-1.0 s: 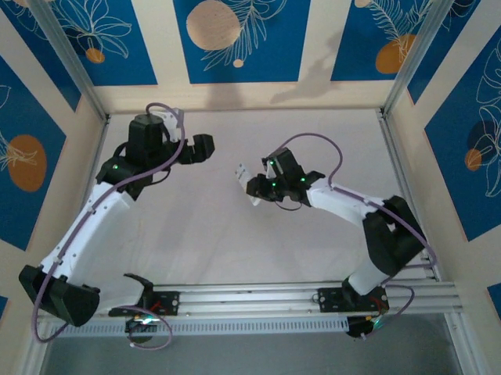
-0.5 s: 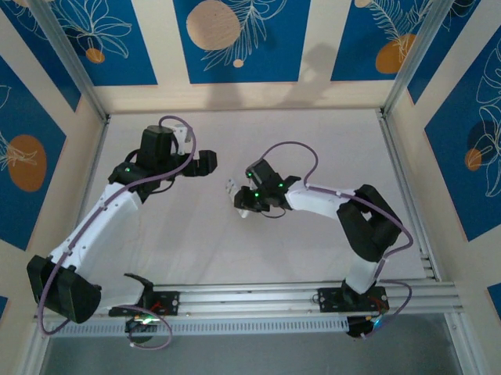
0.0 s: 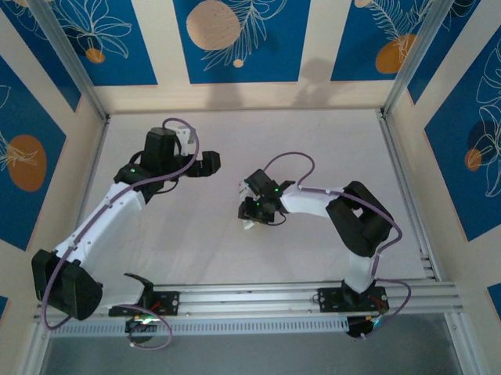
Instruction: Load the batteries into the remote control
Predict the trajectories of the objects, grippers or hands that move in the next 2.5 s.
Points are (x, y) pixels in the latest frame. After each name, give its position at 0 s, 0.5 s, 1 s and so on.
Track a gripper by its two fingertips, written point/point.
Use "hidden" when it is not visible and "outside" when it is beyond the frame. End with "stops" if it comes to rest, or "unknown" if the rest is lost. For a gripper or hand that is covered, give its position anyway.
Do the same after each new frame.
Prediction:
robot's left gripper: (191, 159)/(217, 159) (177, 169)/(204, 170) (149, 184)/(179, 185) (138, 190)/(169, 190) (142, 186)/(170, 186) (145, 178)/(172, 178)
robot's right gripper: (243, 216)/(253, 218) (264, 189)/(283, 193) (319, 170)/(347, 176) (323, 167)/(351, 169) (325, 176)/(350, 178) (321, 175)/(347, 176)

